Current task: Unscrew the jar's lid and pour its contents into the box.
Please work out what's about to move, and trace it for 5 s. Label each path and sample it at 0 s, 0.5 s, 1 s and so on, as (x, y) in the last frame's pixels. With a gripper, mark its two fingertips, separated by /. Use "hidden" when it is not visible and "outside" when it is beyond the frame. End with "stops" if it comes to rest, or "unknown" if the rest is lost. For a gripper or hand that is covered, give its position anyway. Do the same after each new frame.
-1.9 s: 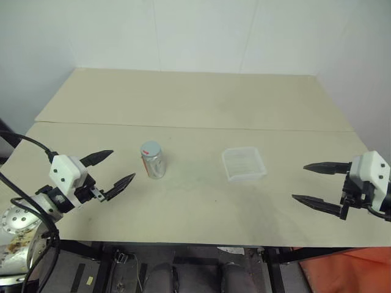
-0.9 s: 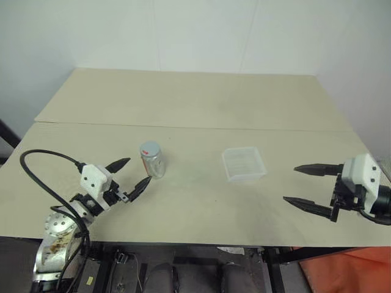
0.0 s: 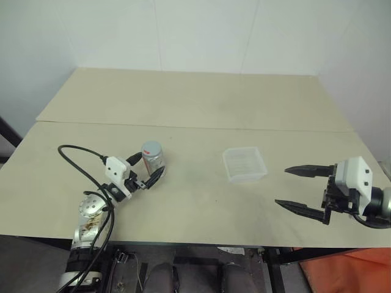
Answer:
silver can-shaped jar: (153, 162) (153, 162) (158, 165) (197, 160) (212, 159) (212, 160) (212, 160) (215, 171) (218, 177) (215, 175) (212, 171)
grey lid with red arrow: (150, 149) (150, 149) (155, 152) (196, 147) (212, 147) (212, 147) (212, 148) (216, 159) (220, 165) (216, 163) (212, 160)
left gripper: (145, 151)/(165, 165) (148, 152)/(167, 162) (153, 156)/(168, 164) (195, 152)/(206, 165) (212, 151)/(221, 167) (212, 152)/(221, 167) (211, 152)/(221, 167) (215, 162)/(224, 177) (220, 168)/(229, 183) (216, 165)/(225, 181) (212, 161)/(222, 176)
right gripper: (284, 170)/(274, 200) (287, 172)/(276, 201) (283, 162)/(271, 192) (237, 140)/(218, 164) (216, 132)/(195, 152) (215, 134)/(196, 151) (214, 136)/(198, 150) (214, 147)/(205, 167) (211, 155)/(214, 176) (211, 153)/(219, 180) (220, 140)/(212, 168)

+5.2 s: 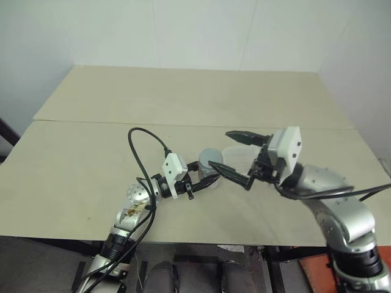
right gripper: (225, 134)/(208, 161) (216, 139)/(194, 161) (216, 139)/(195, 158) (212, 141)/(195, 155) (204, 147)/(199, 166) (199, 150)/(202, 173) (204, 143)/(200, 171) (210, 137)/(198, 168) (210, 138)/(194, 167) (214, 140)/(197, 165) (226, 142)/(207, 164)

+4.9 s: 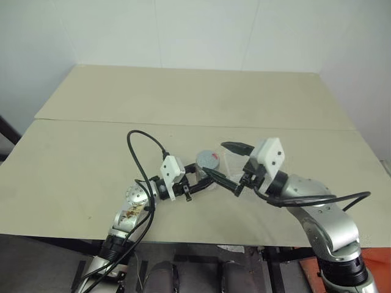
right gripper: (221, 143)/(202, 167) (217, 142)/(199, 166) (205, 143)/(189, 168) (216, 145)/(199, 167) (215, 143)/(198, 168) (214, 141)/(197, 167) (212, 143)/(195, 169) (217, 146)/(200, 170) (222, 147)/(204, 172) (212, 146)/(197, 174) (210, 150)/(195, 175)

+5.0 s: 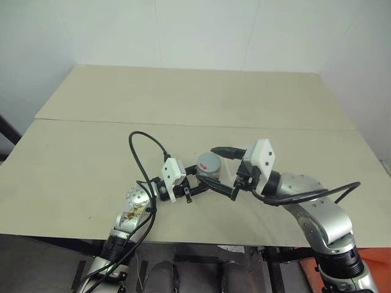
silver can-shaped jar: (208, 174) (208, 174) (207, 175) (207, 176) (208, 173) (222, 137) (248, 121) (248, 132) (230, 135) (207, 142) (200, 145)
grey lid with red arrow: (208, 162) (208, 162) (243, 165) (287, 168) (283, 195) (285, 196) (290, 198) (290, 198) (288, 197) (285, 196) (284, 196)
left gripper: (208, 164)/(219, 179) (208, 164)/(218, 179) (207, 165)/(218, 180) (207, 166)/(218, 181) (208, 163)/(218, 178) (224, 129)/(228, 142) (255, 121)/(260, 117) (257, 131)/(260, 131) (232, 132)/(240, 133) (202, 139)/(216, 143) (191, 144)/(212, 154)
right gripper: (210, 150)/(195, 175) (209, 151)/(197, 170) (245, 155)/(231, 169) (290, 161)/(274, 168) (286, 189)/(268, 199) (296, 160)/(272, 172) (298, 161)/(274, 175) (304, 164)/(277, 176) (298, 163)/(273, 174) (292, 161)/(268, 173) (291, 163)/(267, 174)

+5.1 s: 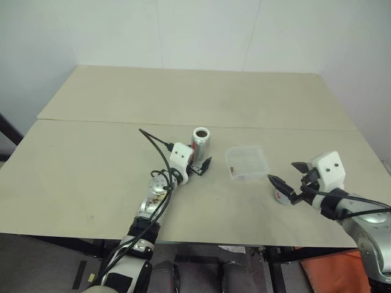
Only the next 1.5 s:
left gripper: (190, 145)/(212, 156) (170, 155)/(191, 171) (140, 167)/(153, 195) (123, 174)/(136, 204)
right gripper: (291, 163)/(268, 175) (290, 163)/(267, 176) (321, 175)/(307, 203) (320, 173)/(310, 203)

